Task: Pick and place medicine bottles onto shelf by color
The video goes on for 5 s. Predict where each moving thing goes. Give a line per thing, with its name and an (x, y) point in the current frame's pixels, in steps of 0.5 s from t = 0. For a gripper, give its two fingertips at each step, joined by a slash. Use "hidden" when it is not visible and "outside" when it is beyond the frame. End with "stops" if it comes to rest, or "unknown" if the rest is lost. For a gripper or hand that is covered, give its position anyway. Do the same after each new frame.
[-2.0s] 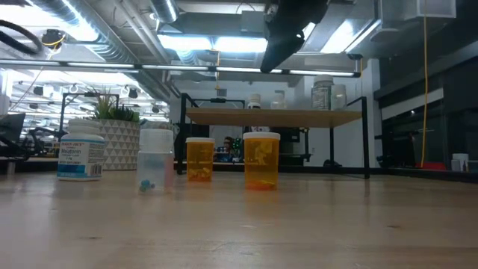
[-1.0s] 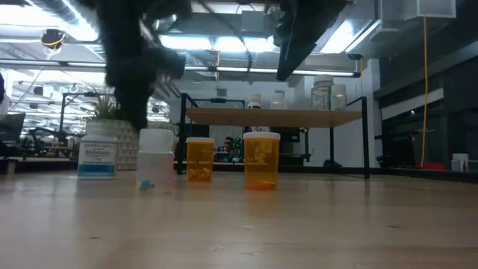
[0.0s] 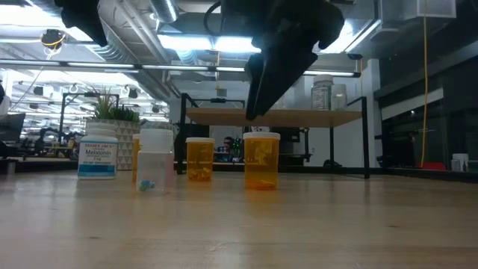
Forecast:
large amber pill bottle: (261, 161) (261, 161) (261, 161) (261, 161) (261, 161) (260, 125) (270, 72) (277, 74) (284, 90) stops
robot's right gripper: (258, 114)/(250, 120) (264, 121)/(260, 127) (269, 120)/(260, 127) (267, 140)/(258, 142) (258, 153)/(251, 152) (257, 128)/(254, 130) (266, 64)/(266, 64) (288, 83)/(292, 84) (280, 96)/(285, 98) (279, 86)/(284, 88) (277, 86)/(283, 89)

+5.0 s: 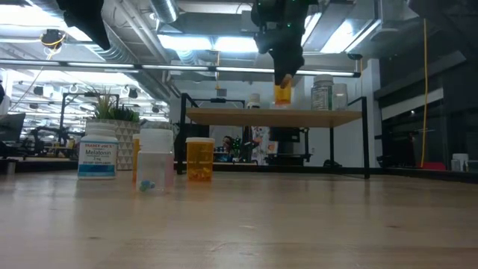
clear bottle with blue pills: (155, 161) (155, 161) (155, 161) (155, 161) (155, 161) (155, 161) (155, 161) (176, 130) (210, 77) (229, 55) (228, 79)
robot's right gripper: (277, 86)/(283, 89) (275, 85)/(281, 89) (271, 82)/(279, 87) (252, 11)/(256, 40) (200, 36)/(199, 58) (156, 91)/(157, 102) (145, 129)/(150, 130) (149, 138)/(154, 137) (184, 115)/(185, 116) (234, 29)/(237, 32) (222, 79)/(225, 80)

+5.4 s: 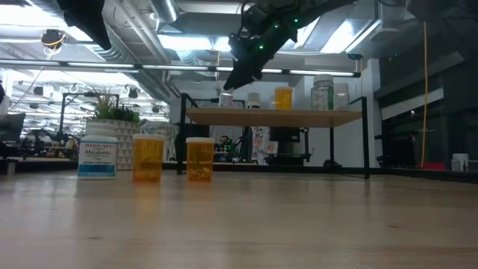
amber pill bottle: (199, 159) (199, 159) (199, 159) (199, 159) (199, 159) (199, 159) (199, 159) (199, 159) (199, 159) (199, 159) (231, 132)
robot's left gripper: (111, 47)/(111, 47) (111, 47)/(111, 47) (111, 47)/(111, 47) (111, 47)/(111, 47) (111, 47)/(111, 47) (107, 46)/(107, 45) (111, 52)/(109, 48) (110, 60)/(106, 56) stops
robot's right gripper: (225, 88)/(228, 90) (226, 94)/(231, 97) (229, 66)/(234, 72) (225, 36)/(219, 56) (202, 98)/(202, 98) (191, 97)/(197, 98) (194, 107)/(202, 107) (194, 139)/(203, 135) (192, 160)/(201, 154) (193, 159)/(201, 154) (212, 154)/(218, 151)

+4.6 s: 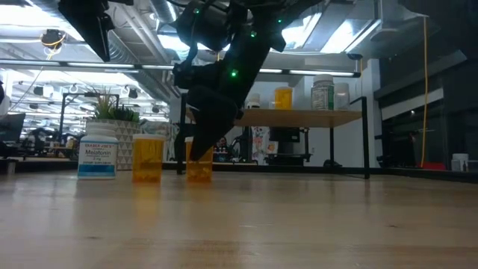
amber pill bottle: (199, 159) (239, 126) (269, 87) (291, 43) (314, 52) (307, 83) (301, 94) stops
robot's left gripper: (110, 60)/(106, 56) (110, 60)/(106, 56) (110, 60)/(106, 56) (110, 60)/(106, 56) (110, 60)/(106, 56) (113, 60)/(110, 57) (116, 59)/(113, 56) (116, 59)/(113, 56) (122, 56)/(116, 52) (119, 89)/(114, 82) (121, 111)/(111, 110)
robot's right gripper: (193, 159)/(201, 154) (224, 144)/(230, 142) (266, 90)/(268, 89) (286, 37)/(291, 40) (316, 45)/(322, 48) (301, 85)/(306, 88) (293, 88)/(301, 91) (286, 80)/(295, 84) (316, 30)/(326, 39) outside outside

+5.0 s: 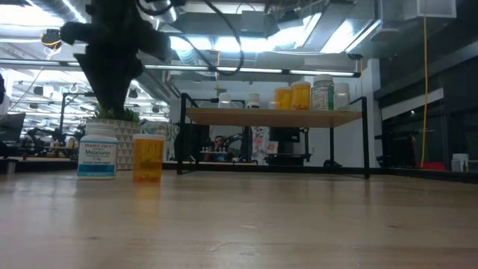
white melatonin bottle: (99, 151) (99, 151) (107, 152) (108, 152) (108, 152) (108, 152) (110, 152) (111, 152) (107, 147) (143, 92) (191, 90)
robot's left gripper: (121, 111)/(111, 110) (91, 115)/(78, 115) (110, 113)/(105, 113) (115, 113)/(109, 112) (118, 112)/(113, 111) (114, 118)/(106, 117) (117, 124)/(110, 127) (121, 131)/(114, 135) (122, 131)/(118, 133) (165, 57)/(166, 54) (209, 60)/(214, 58)

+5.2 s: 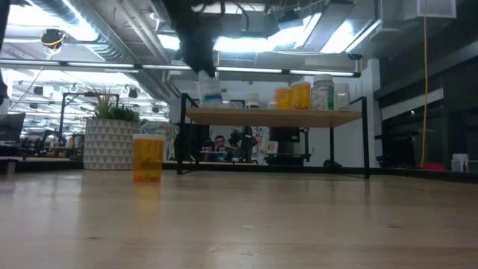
amber pill bottle: (148, 158) (148, 158) (148, 158) (148, 158) (148, 158) (148, 158) (148, 158) (148, 158) (148, 158) (179, 125) (221, 81)
robot's left gripper: (206, 77)/(211, 75) (206, 79)/(213, 77) (225, 31)/(230, 20) (135, 43)/(125, 29) (143, 81)/(139, 70) (159, 113)/(151, 110) (161, 119)/(155, 117) (155, 134)/(146, 134) (158, 149)/(151, 152) (158, 149)/(155, 150) (234, 54)/(238, 49)

